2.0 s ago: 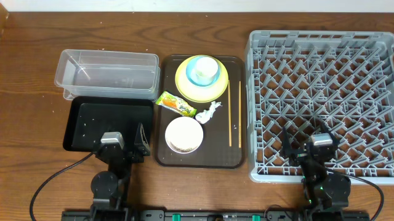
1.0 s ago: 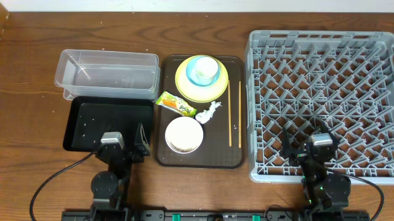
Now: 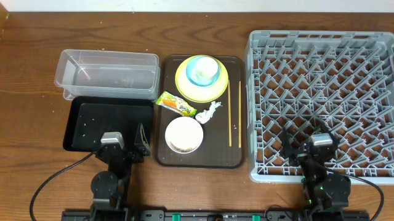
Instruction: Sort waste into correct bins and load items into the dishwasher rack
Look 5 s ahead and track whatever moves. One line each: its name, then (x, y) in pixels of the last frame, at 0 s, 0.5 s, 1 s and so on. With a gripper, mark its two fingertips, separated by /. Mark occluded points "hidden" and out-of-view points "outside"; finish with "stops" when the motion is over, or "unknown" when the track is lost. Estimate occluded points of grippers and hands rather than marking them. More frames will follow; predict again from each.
robot's left gripper: (112, 125)/(141, 125) (112, 125)/(141, 125) (112, 125)/(141, 125) (112, 125)/(141, 125) (112, 125)/(141, 125) (112, 125)/(141, 125) (112, 125)/(141, 125) (117, 126)/(145, 126) (118, 125)/(146, 125) (117, 114)/(142, 117) (119, 113)/(144, 113)

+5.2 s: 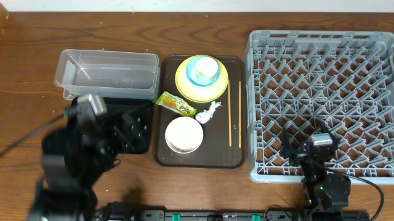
robot's left gripper: (126, 111)/(151, 106) (150, 112)/(160, 106) (182, 112)/(188, 112) (187, 107)/(199, 109) (191, 122)/(203, 124) (199, 134)/(212, 136) (199, 131)/(212, 134) (197, 136)/(210, 138) stops

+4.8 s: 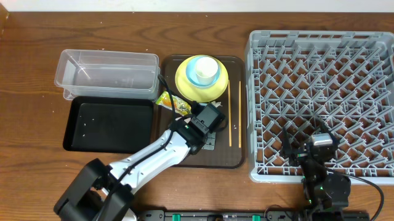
white bowl: (184, 135) (184, 135) (184, 135) (184, 134) (175, 130) (148, 127) (116, 129) (118, 118) (114, 110) (107, 113) (108, 112)
robot's left gripper: (199, 135)/(208, 137) (198, 136)/(208, 137) (201, 137)/(206, 138) (203, 137)/(204, 137) (201, 133)/(201, 133) (155, 124)/(156, 123) (125, 116)/(126, 115) (120, 105)/(120, 104) (106, 103)/(106, 102) (96, 106)/(96, 105) (97, 105)/(97, 105)

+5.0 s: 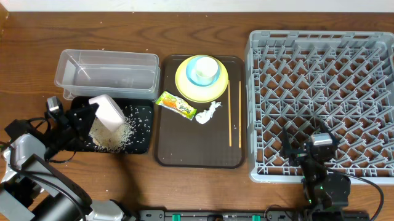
white bowl: (108, 112) (116, 115) (136, 122) (161, 135) (178, 145) (181, 147) stops
robot's left gripper: (97, 105)/(97, 105) (104, 105)/(104, 104) (146, 118)/(146, 118) (179, 138)/(180, 138) (196, 145)/(196, 145) (192, 142)/(202, 143) (197, 115)/(211, 117) (197, 116)/(212, 119) (200, 115)/(214, 119) (201, 117)/(211, 119) (205, 118)/(206, 119)

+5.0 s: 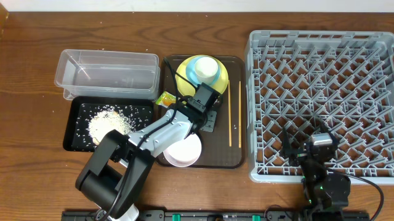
crumpled white tissue: (207, 112) hidden (124, 50) (111, 46) (108, 50) (112, 54) hidden (121, 79) stops
robot's left gripper: (205, 118)/(206, 119) (208, 105)/(209, 105) (152, 70)/(153, 70) (118, 56)/(118, 55) (117, 63)/(117, 63) (120, 69)/(124, 67) (117, 78)/(131, 71) (159, 105)/(169, 101) (170, 108)/(183, 104) stops

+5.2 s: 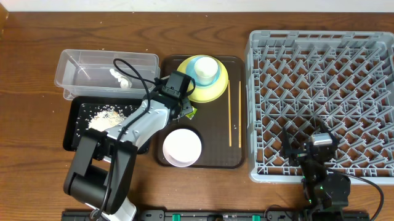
green and yellow snack wrapper: (176, 105) (176, 105) (177, 104) (178, 104) (173, 92) (145, 68) (131, 71) (135, 76) stops
robot's left gripper: (172, 109)/(185, 105) (172, 110)/(185, 105) (175, 109)/(183, 107) (178, 109)/(178, 109) (177, 94)/(177, 94) (136, 74)/(137, 73) (118, 77)/(127, 69) (124, 84)/(138, 75) (142, 136)/(157, 128) (148, 138)/(163, 132) (150, 123)/(164, 119)
robot's right gripper: (283, 128)/(318, 123) (283, 128)/(318, 123) (283, 128)/(318, 123) (283, 128)/(318, 123) (283, 128)/(318, 123) (283, 128)/(318, 123) (283, 128)/(318, 123) (283, 128)/(318, 123) (283, 128)/(318, 123) (280, 128)/(310, 124) (274, 132)/(300, 130)

